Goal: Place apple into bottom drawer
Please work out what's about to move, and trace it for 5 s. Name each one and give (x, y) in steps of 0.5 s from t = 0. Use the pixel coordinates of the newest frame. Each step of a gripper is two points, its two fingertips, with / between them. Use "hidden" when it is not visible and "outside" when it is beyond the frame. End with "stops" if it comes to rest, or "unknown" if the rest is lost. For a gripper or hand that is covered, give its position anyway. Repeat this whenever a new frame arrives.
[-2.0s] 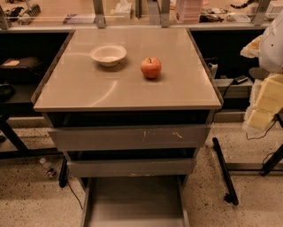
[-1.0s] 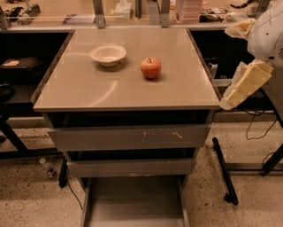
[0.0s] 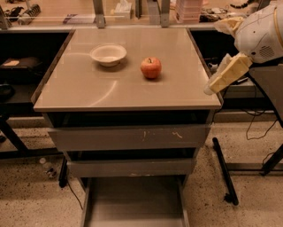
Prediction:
robot gripper: (215, 25)/(208, 92) (200, 35)/(193, 96) (186, 44)/(178, 98) (176, 46)/(168, 94) (167, 49)/(159, 91) (163, 52)/(154, 91) (161, 52)/(149, 89) (161, 54)/(146, 87) (161, 55)/(145, 87) (158, 53)/(142, 86) (156, 52)/(141, 85)

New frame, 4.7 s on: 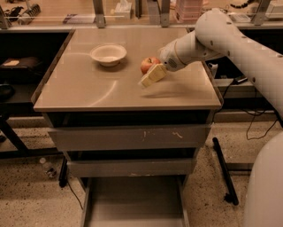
red apple: (151, 68) (150, 68) (148, 70) (147, 72) (146, 72) (144, 67) (148, 63) (162, 71) (176, 86) (184, 120) (183, 137)
robot gripper: (157, 52)/(141, 86) (153, 55)/(140, 82) (147, 61)/(140, 79) (145, 64)/(141, 78) (145, 64)/(140, 78) (143, 58)/(138, 73) (148, 51)/(142, 70) (162, 57)/(156, 79) (177, 71)/(171, 97) (185, 105)/(177, 133) (184, 122)/(175, 150)

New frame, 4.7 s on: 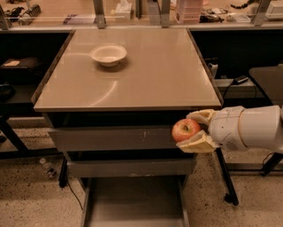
red apple: (186, 132) (181, 140) (172, 156) (164, 171) (163, 179) (165, 183) (167, 188) (162, 189) (158, 191) (155, 193) (155, 194)
robot gripper: (187, 117)/(179, 145) (182, 124)/(173, 153) (173, 141)/(165, 169) (165, 157)/(157, 183) (164, 166)/(156, 190) (167, 171)/(158, 193) (169, 176)/(160, 196) (165, 179)/(156, 198) (160, 181)/(152, 199) (157, 182)/(149, 201) (157, 184)/(150, 203)

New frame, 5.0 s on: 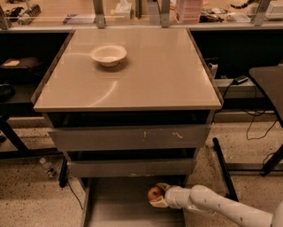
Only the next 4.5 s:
red apple: (155, 194) (155, 196) (154, 197) (150, 200) (147, 202) (144, 203) stops
robot gripper: (157, 184)/(150, 203) (156, 186)/(149, 204) (156, 188)/(149, 204) (152, 191)/(145, 208) (148, 193)/(142, 210) (146, 194)/(139, 210) (145, 194)/(138, 211) (145, 194)/(138, 211) (148, 190)/(138, 215) (152, 187)/(138, 220)

